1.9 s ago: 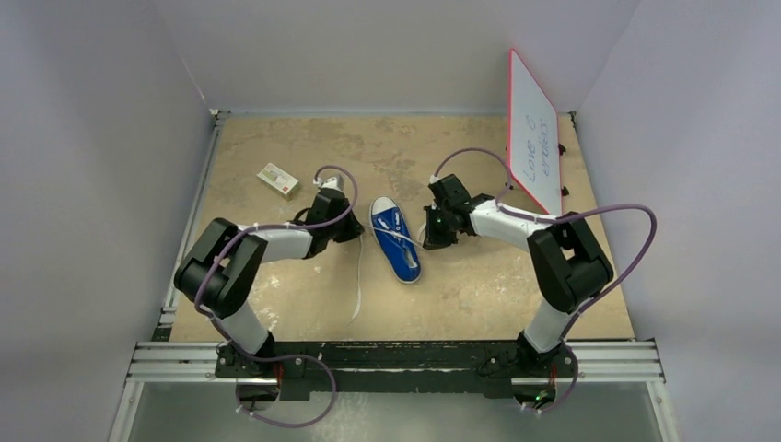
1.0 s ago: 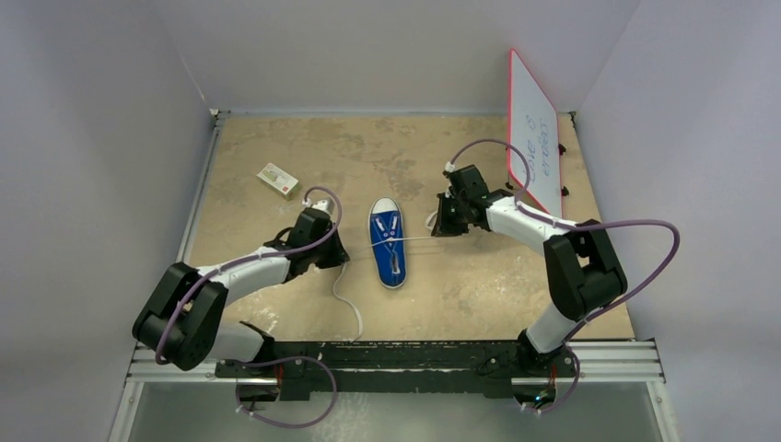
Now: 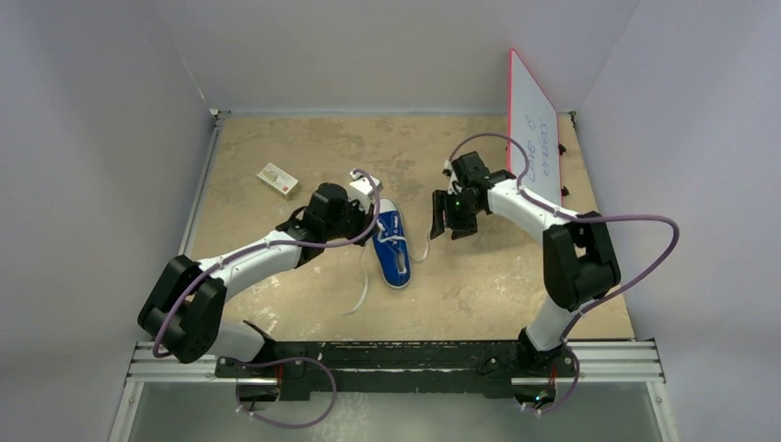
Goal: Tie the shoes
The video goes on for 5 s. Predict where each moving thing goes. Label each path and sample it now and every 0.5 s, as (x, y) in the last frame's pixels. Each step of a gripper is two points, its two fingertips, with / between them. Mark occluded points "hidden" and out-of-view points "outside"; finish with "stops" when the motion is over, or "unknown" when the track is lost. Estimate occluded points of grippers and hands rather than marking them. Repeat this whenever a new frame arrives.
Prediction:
white shoelace: (388, 254) (391, 251) (393, 249) (393, 249) (394, 248) (393, 248) (385, 247) (377, 248) (375, 249) (369, 253) (369, 253)
robot's left gripper: (378, 228)/(378, 229) (378, 218)/(378, 219) (379, 217)/(380, 217) (379, 219)/(379, 219) (380, 216)/(380, 217) (381, 214)/(381, 214) (381, 213)/(381, 213) (373, 227)/(374, 227) (379, 234)/(379, 235) (389, 229)/(390, 230) (395, 221)/(395, 221)
robot's right gripper: (433, 236)/(452, 237) (432, 227)/(449, 231) (442, 224)/(448, 227) (439, 220)/(452, 224) (425, 221)/(442, 225) (433, 218)/(433, 218) (369, 163)/(369, 163) (331, 218)/(331, 218) (345, 221)/(355, 221) (400, 209)/(414, 206) (402, 244)/(412, 215)

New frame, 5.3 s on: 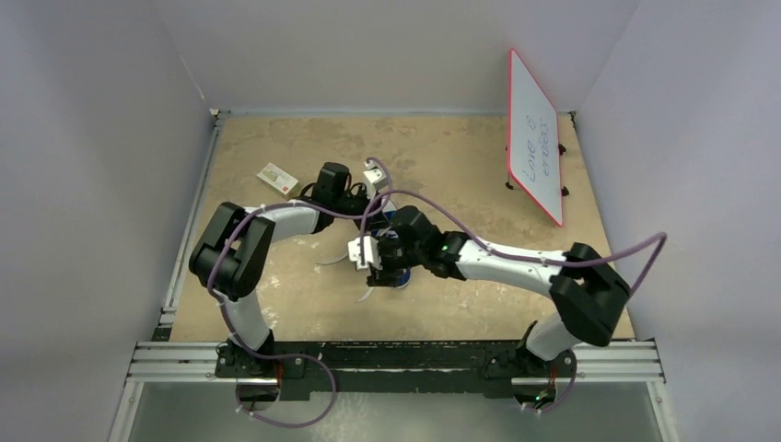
white shoelace: (369, 253) (369, 253) (369, 253) (371, 253) (375, 254) (382, 254) (387, 254) stops
robot's right gripper: (366, 282)/(362, 258) (357, 266)/(353, 249) (354, 258)/(349, 238) (347, 255)/(347, 255) (360, 272)/(360, 272) (392, 241)/(392, 241) (416, 242)/(416, 242) (440, 272)/(447, 270) (410, 241)/(416, 231) (404, 249)/(407, 243) (420, 248)/(420, 248)

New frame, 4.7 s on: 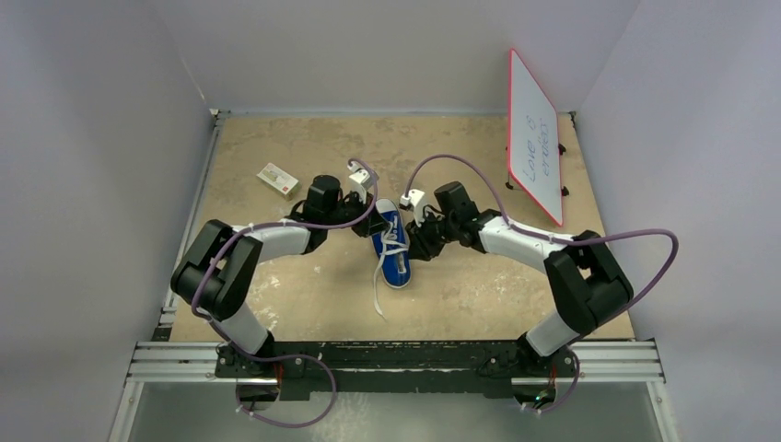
robot's left gripper: (391, 226)/(391, 226) (388, 231)/(388, 231) (385, 232)/(386, 233) (383, 234)/(383, 234) (382, 234)/(382, 234) (382, 232)/(382, 232) (381, 249)/(381, 249) (365, 255)/(371, 257) (363, 227)/(380, 232) (378, 232)/(387, 235) (384, 239)/(385, 239)
robot's right gripper: (407, 255)/(410, 250) (442, 244)/(448, 242) (423, 233)/(437, 223) (406, 243)/(413, 234) (405, 249)/(410, 244) (405, 247)/(405, 246) (402, 236)/(402, 236) (402, 247)/(402, 247) stops

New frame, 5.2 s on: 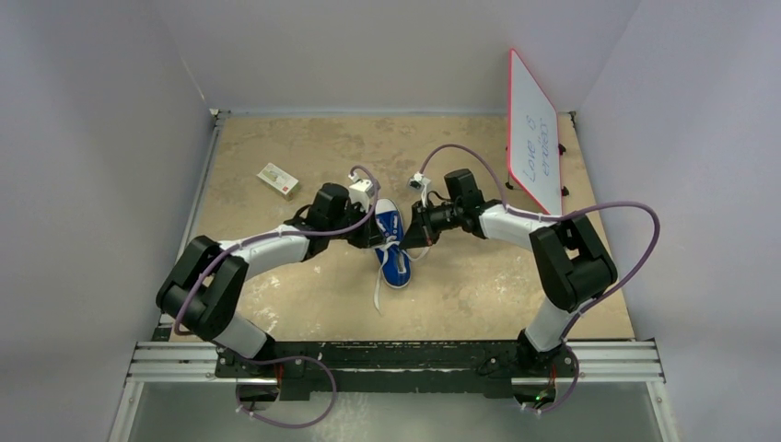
robot's right gripper: (399, 246)/(399, 246) (398, 247)/(398, 247) (397, 248)/(397, 248) (395, 248)/(395, 248) (394, 248)/(394, 248) (395, 250)/(396, 248) (388, 226)/(390, 223) (385, 234)/(387, 231) stops

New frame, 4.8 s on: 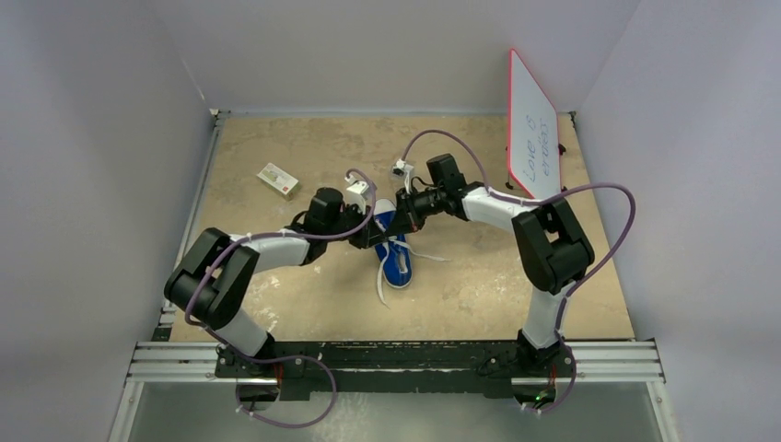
robot's right gripper: (386, 234)/(386, 234) (384, 229)/(384, 229) (381, 232)/(382, 231) (405, 217)/(407, 216) (397, 227)/(399, 225) (394, 223)/(395, 222) (393, 227)/(395, 226) stops

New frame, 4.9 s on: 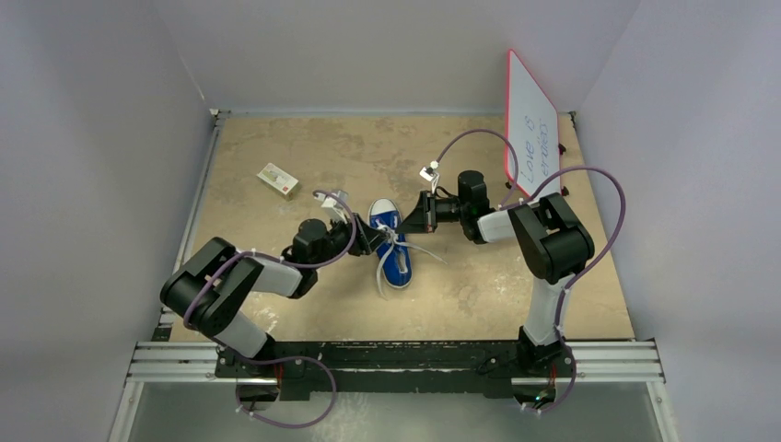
robot's left gripper: (379, 232)/(388, 233) (385, 223)/(385, 223) (376, 248)/(377, 248) (374, 254)/(375, 254) (369, 261)/(369, 262) (363, 266)/(364, 266) (369, 266)/(369, 266) (370, 267)/(370, 267) (372, 266)/(373, 266) (373, 266)/(373, 266) (365, 264)/(366, 264)
robot's right gripper: (394, 230)/(394, 230) (394, 231)/(394, 231) (402, 233)/(402, 233) (400, 229)/(400, 229) (408, 230)/(408, 230) (422, 221)/(423, 221) (400, 227)/(413, 223) (394, 235)/(399, 234) (392, 230)/(395, 229) (390, 235)/(394, 234) (406, 225)/(406, 225)

